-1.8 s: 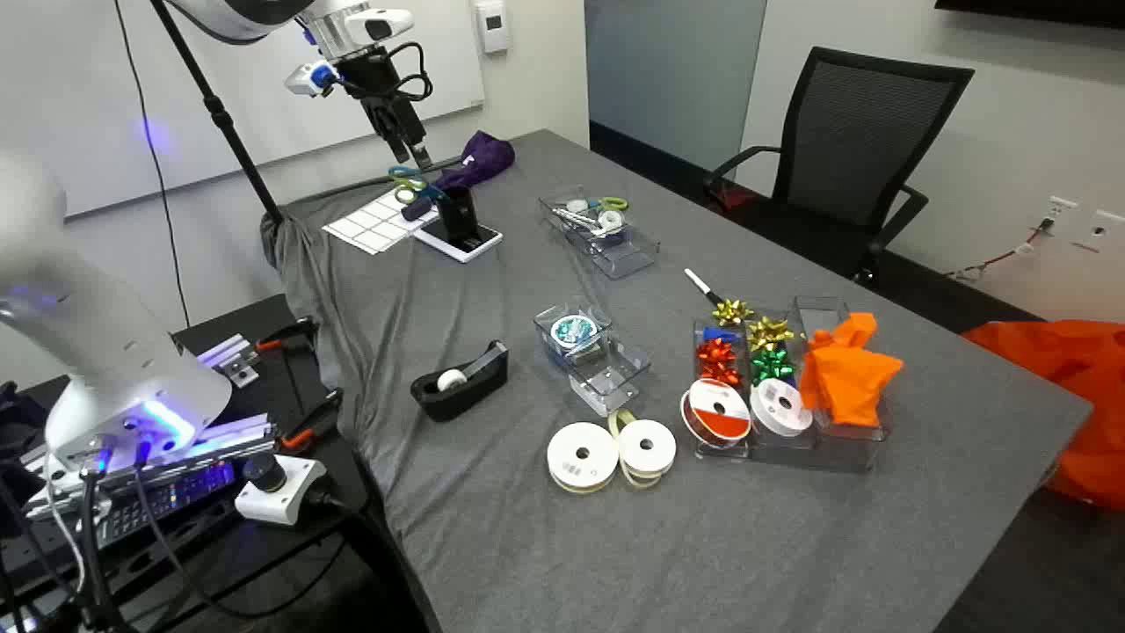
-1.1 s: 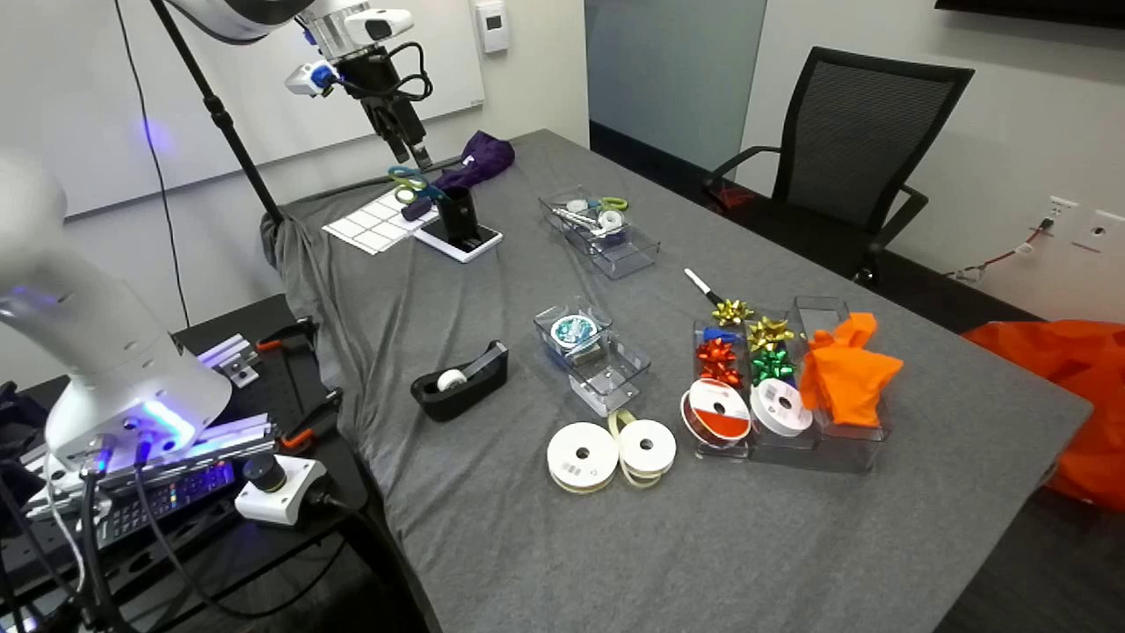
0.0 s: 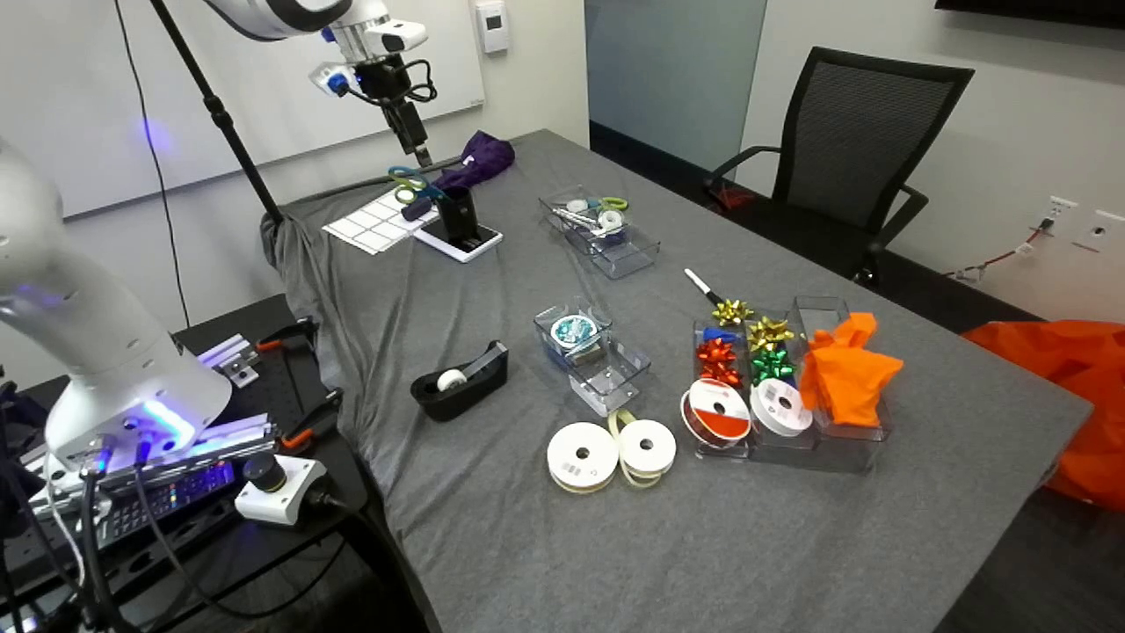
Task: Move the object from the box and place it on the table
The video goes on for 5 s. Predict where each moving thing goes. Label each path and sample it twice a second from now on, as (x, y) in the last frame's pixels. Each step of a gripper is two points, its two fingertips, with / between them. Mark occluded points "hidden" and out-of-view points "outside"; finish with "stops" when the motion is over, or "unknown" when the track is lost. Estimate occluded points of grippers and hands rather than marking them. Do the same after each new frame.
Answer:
green and blue scissors: (422, 190) (422, 190) (422, 190) (422, 190) (422, 190) (423, 190) (425, 188) (422, 183) (418, 179) (432, 155) (446, 131)
gripper: (428, 162)/(412, 151) (431, 170)/(418, 150) (428, 181)/(421, 157) (436, 193)/(433, 170) (438, 206)/(437, 183) (435, 208)/(433, 188) (434, 206)/(434, 197) (432, 204)/(432, 201) (426, 197)/(426, 194) (412, 169)/(412, 166) (424, 142)/(424, 140)

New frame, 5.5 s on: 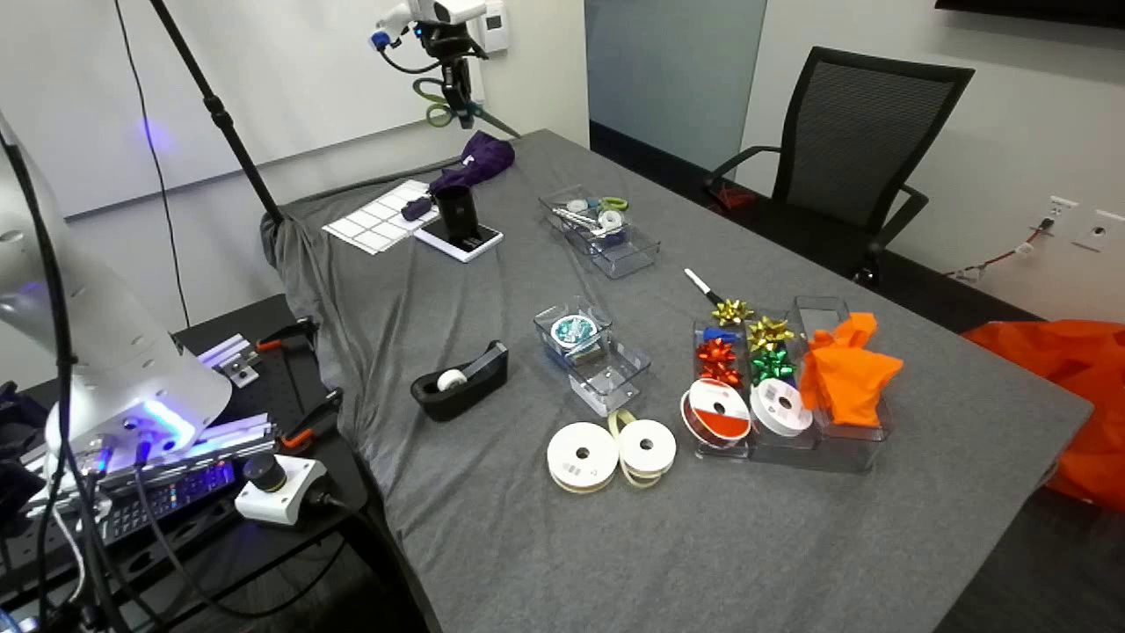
green and blue scissors: (459, 109) (510, 119) (529, 129) (541, 139) (565, 167) (581, 199) (588, 212) (593, 221) (596, 226) (584, 253) (582, 258)
gripper: (468, 126)/(469, 123) (518, 132)/(520, 129) (549, 148)/(551, 145) (547, 153)/(549, 150) (566, 182)/(568, 180) (587, 217)/(587, 215) (592, 227)/(591, 225) (598, 232)/(598, 230) (600, 240)/(600, 238) (597, 238)/(598, 230) (595, 237)/(598, 222)

